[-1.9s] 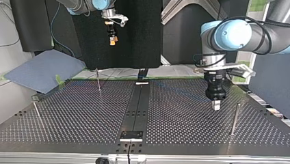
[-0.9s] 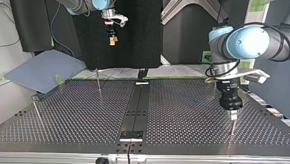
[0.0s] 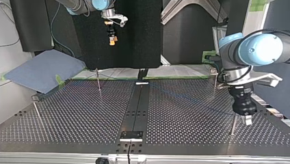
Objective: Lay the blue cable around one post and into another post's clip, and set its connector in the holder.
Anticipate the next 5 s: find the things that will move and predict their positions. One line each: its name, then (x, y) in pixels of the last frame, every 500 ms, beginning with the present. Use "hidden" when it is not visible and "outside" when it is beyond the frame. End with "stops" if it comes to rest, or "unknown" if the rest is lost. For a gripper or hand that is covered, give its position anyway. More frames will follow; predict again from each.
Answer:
robot's left gripper: (247, 123) (248, 125) (254, 127) (262, 130) (259, 128) (260, 125) (248, 115) (247, 116) stops

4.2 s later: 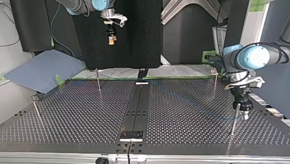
robot's left gripper: (245, 118) (246, 117) (245, 117) (245, 115) (244, 109) (239, 103) (229, 104) (231, 102) (231, 96) (219, 85) (202, 71)

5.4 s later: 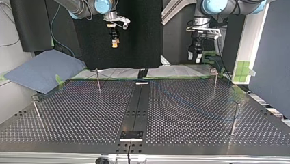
robot's left gripper: (194, 60) (186, 66) (178, 60) (170, 49) (165, 43) (162, 38) (159, 33) stops
robot's right gripper: (116, 43) (117, 44) (117, 45) (121, 46) (124, 47) stops

